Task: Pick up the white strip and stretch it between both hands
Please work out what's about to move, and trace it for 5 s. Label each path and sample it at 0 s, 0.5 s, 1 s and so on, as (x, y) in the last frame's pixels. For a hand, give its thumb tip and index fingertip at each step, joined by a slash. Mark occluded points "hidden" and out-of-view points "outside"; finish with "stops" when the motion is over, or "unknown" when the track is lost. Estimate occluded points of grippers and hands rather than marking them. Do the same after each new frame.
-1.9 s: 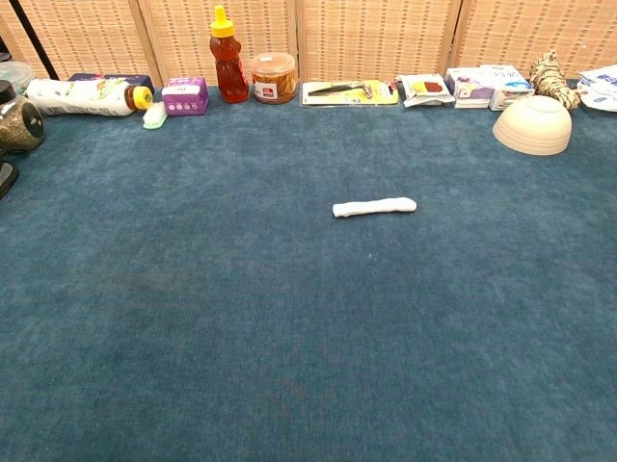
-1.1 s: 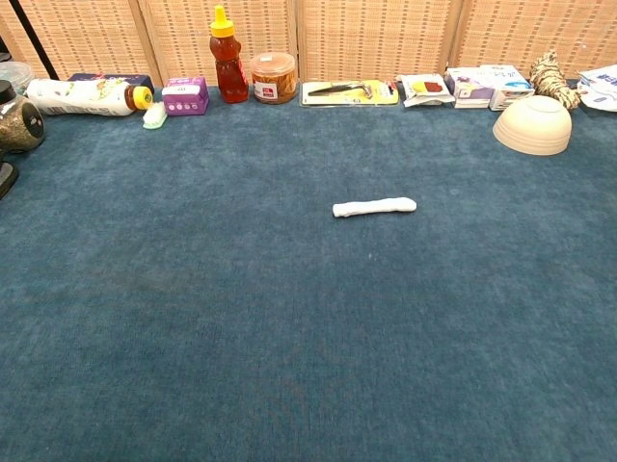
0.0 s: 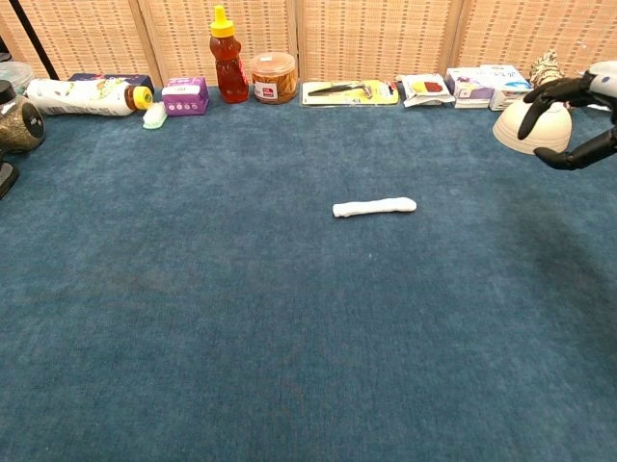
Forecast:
white putty strip: (374, 206) (374, 206) (374, 206) (374, 206) (374, 206) (373, 207) (374, 207) (393, 202) (411, 195) (422, 187) (418, 186)
left robot hand: outside outside outside outside outside outside outside outside outside (177, 159)/(192, 92) (263, 205)/(278, 136)
right robot hand: (536, 151)/(521, 137) (468, 171)/(457, 154) (430, 191)/(422, 174) (409, 203)/(401, 186) (401, 210)/(397, 196) (400, 212)/(397, 198) (399, 211)/(398, 197) (417, 199)/(414, 188) (435, 187)/(432, 178) (448, 179)/(444, 171) (443, 178)/(440, 170)

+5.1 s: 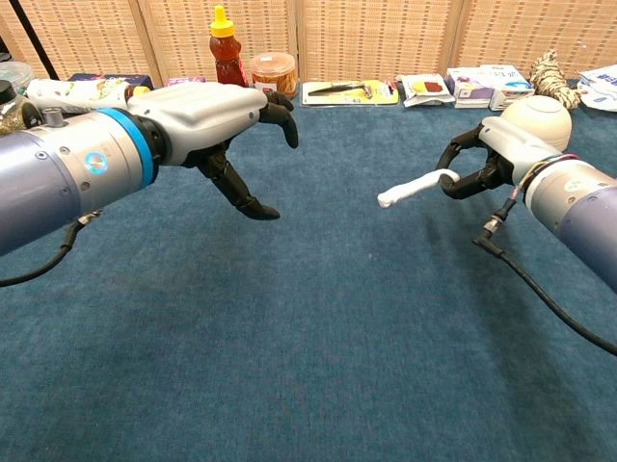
white putty strip: (416, 186) (405, 191) (389, 190) (380, 193) (377, 193) (375, 193) (374, 196) (372, 196) (369, 185) (364, 157) (254, 140)
left robot hand: (278, 215)/(294, 145) (317, 212)/(333, 168) (340, 217)/(353, 182) (349, 215)/(362, 179) (356, 219)/(364, 186) (354, 219)/(360, 190) (347, 217)/(357, 196) (344, 210)/(353, 194) (330, 197)/(335, 183) (289, 165)/(296, 150) (221, 120)/(229, 107)
right robot hand: (442, 178)/(439, 170) (431, 183)/(428, 175) (415, 182)/(412, 174) (406, 184)/(403, 176) (399, 185)/(396, 177) (397, 186)/(393, 178) (399, 185)/(396, 177) (403, 188)/(400, 179) (412, 178)/(409, 171) (443, 154)/(438, 147) (480, 118)/(475, 112)

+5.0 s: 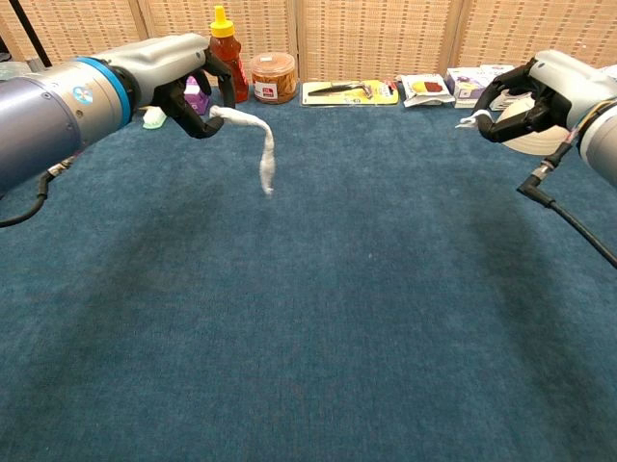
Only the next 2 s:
white putty strip: (254, 140) (255, 145) (270, 178) (275, 180) (275, 180)
left robot hand: (221, 120)/(229, 107) (210, 105)/(224, 83) (208, 112)/(231, 59) (171, 125)/(188, 41) (125, 125)/(140, 39)
right robot hand: (480, 118)/(475, 112) (489, 116)/(479, 104) (494, 146)/(480, 104) (522, 167)/(513, 94) (547, 158)/(540, 82)

